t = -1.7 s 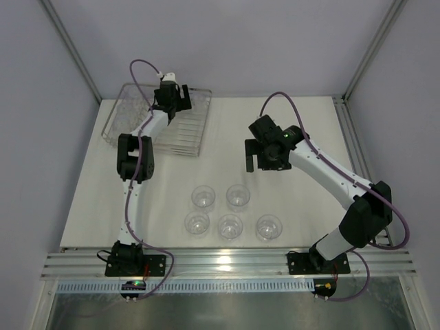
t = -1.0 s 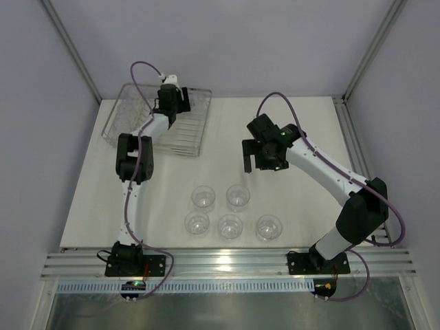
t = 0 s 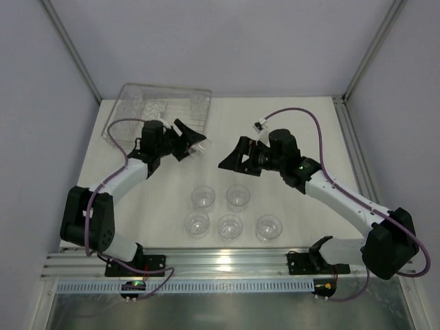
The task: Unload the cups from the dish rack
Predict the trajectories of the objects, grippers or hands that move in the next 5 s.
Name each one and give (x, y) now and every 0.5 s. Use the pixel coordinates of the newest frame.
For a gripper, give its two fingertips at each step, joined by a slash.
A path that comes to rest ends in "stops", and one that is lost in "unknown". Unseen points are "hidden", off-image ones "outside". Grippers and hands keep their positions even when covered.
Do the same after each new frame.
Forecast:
clear plastic cup: (198, 146) (218, 158) (229, 161) (251, 174) (284, 201) (275, 203) (271, 204) stops
clear plastic cup: (199, 105) (199, 105) (199, 105) (199, 105) (199, 105) (199, 105) (199, 105) (199, 105) (197, 105) (190, 104) (200, 121)
robot's left gripper: (196, 148)/(205, 137) (223, 163)/(228, 151) (229, 163)/(234, 146) (202, 141)/(211, 124) (181, 116)/(202, 111) (181, 118)/(202, 118) (185, 111)/(205, 112) (188, 101)/(208, 102) (195, 100)/(209, 99) (181, 95)/(197, 90) (204, 136)/(210, 125)
robot's right gripper: (220, 165)/(234, 169) (217, 164)/(225, 167) (223, 161)/(224, 161) (254, 150)/(255, 150) (273, 201)/(274, 201) (265, 205)/(267, 205) (254, 207)/(269, 205) (247, 197)/(267, 194) (245, 195)/(265, 191) (232, 178)/(251, 175) (220, 158)/(232, 161)

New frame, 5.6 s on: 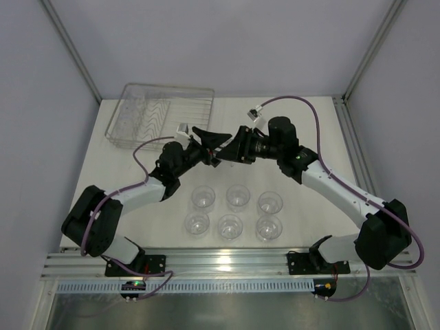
clear plastic cup: (225, 151) (228, 156) (251, 157) (258, 167) (260, 175) (263, 183) stops
clear plastic cup: (125, 126) (125, 126) (125, 126) hidden hidden hidden hidden hidden hidden (146, 125) (199, 148)
robot's left gripper: (231, 148)/(231, 136) (224, 153)/(227, 137) (178, 125)/(194, 113) (149, 124)/(171, 117) (131, 132)/(152, 123) (117, 133)/(138, 125) (114, 129)/(134, 121) (117, 125)/(131, 120) (112, 124)/(126, 118) (147, 121)/(158, 113) (204, 146)/(203, 136)
robot's right gripper: (217, 155)/(223, 157) (223, 157)/(224, 157) (242, 155)/(244, 155) (254, 177)/(256, 177) (254, 188)/(255, 187) (252, 187)/(255, 187) (246, 191)/(260, 188) (244, 190)/(261, 186) (241, 184)/(258, 180) (222, 160)/(238, 161) (215, 158)/(226, 162)

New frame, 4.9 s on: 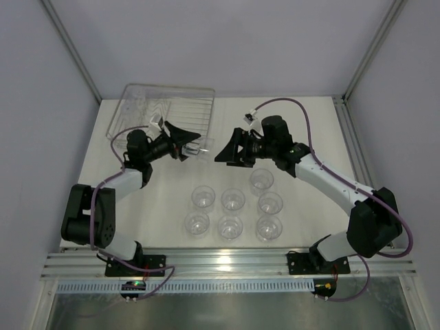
clear plastic cup: (198, 148) (210, 150) (216, 149) (215, 153) (228, 159) (235, 170) (237, 177) stops
robot's left gripper: (199, 146)/(199, 135) (215, 147)/(213, 136) (221, 146)/(216, 133) (220, 149)/(212, 130) (181, 135)/(178, 119) (157, 128)/(172, 117) (145, 128)/(164, 118) (139, 113)/(159, 104) (131, 113)/(150, 104) (123, 117)/(142, 107) (127, 122)/(143, 113)
robot's right gripper: (216, 159)/(227, 163) (215, 155)/(225, 160) (222, 158)/(224, 159) (226, 159)/(226, 159) (239, 161)/(239, 161) (250, 173)/(251, 173) (248, 178)/(248, 178) (244, 177)/(248, 176) (232, 164)/(252, 161) (233, 163)/(254, 159) (238, 163)/(259, 159)

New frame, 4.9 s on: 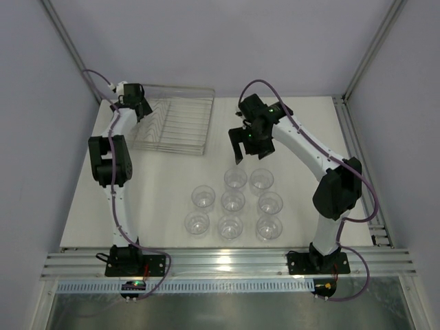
clear plastic cup: hidden hidden hidden hidden hidden hidden hidden (154, 135) (187, 144) (204, 155) (209, 160)
robot's left gripper: (127, 122)/(144, 113) (126, 121)/(142, 109) (121, 115)/(137, 100) (122, 117)/(137, 104) (123, 118)/(136, 107) (124, 118)/(136, 108) (122, 127)/(134, 116) (150, 126)/(155, 115) (185, 147)/(184, 137) (200, 159)/(201, 149) (173, 150)/(180, 134)
robot's right gripper: (238, 163)/(259, 158) (241, 164)/(262, 160) (241, 166)/(262, 162) (243, 167)/(264, 163) (243, 167)/(264, 164) (243, 167)/(263, 164) (238, 158)/(259, 156) (221, 157)/(236, 159) (209, 147)/(218, 152) (203, 147)/(204, 147) (204, 150)/(205, 151)

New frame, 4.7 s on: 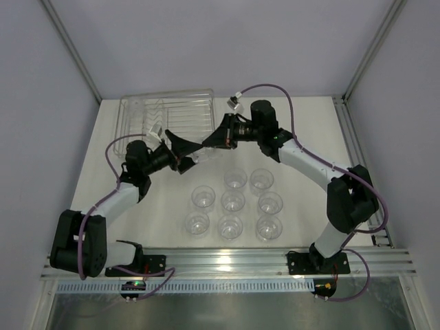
clear plastic cup: (235, 180) (237, 181) (239, 182) (242, 183) (245, 184) stops
clear plastic cup: (205, 155) (213, 165) (220, 175) (222, 175) stops
clear plastic cup: (135, 108) (135, 108) (135, 108) hidden hidden hidden hidden hidden hidden hidden (157, 128)
robot's left gripper: (198, 158)/(201, 145) (152, 140)/(165, 125) (135, 142)/(154, 130) (127, 132)/(148, 123) (126, 128)/(146, 120) (128, 108)/(147, 100) (126, 106)/(146, 99) (127, 103)/(141, 98) (124, 113)/(139, 107) (121, 113)/(134, 103) (161, 129)/(163, 117)
robot's right gripper: (202, 145)/(203, 145) (196, 148)/(197, 148) (212, 175)/(213, 175) (217, 181)/(220, 180) (210, 189)/(226, 179) (205, 181)/(224, 170) (213, 178)/(231, 169) (219, 175)/(236, 168) (218, 174)/(235, 167) (208, 162)/(224, 159) (198, 146)/(206, 152)

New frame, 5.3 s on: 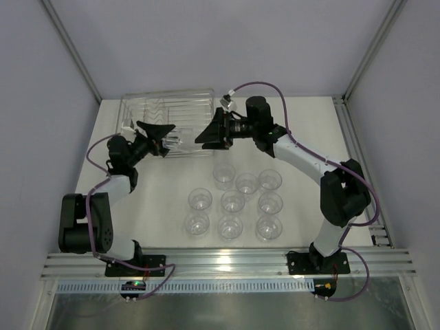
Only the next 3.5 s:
clear plastic cup: (224, 175) (224, 175) (224, 175) (224, 175) (224, 175) (220, 177) (213, 179) (212, 179)
clear plastic cup: (179, 140) (200, 146) (205, 153) (241, 145) (257, 159) (254, 163) stops
robot's left gripper: (176, 137)/(174, 126) (196, 145)/(194, 133) (183, 144)/(184, 128) (156, 145)/(169, 132) (139, 156)/(158, 144) (134, 160)/(154, 148) (130, 160)/(151, 148) (129, 160)/(150, 148)
robot's right gripper: (196, 141)/(202, 147) (195, 147)/(197, 148) (200, 151)/(201, 151) (240, 143)/(241, 143) (248, 164)/(249, 164) (243, 169)/(246, 168) (228, 163)/(250, 158) (237, 138)/(262, 133)

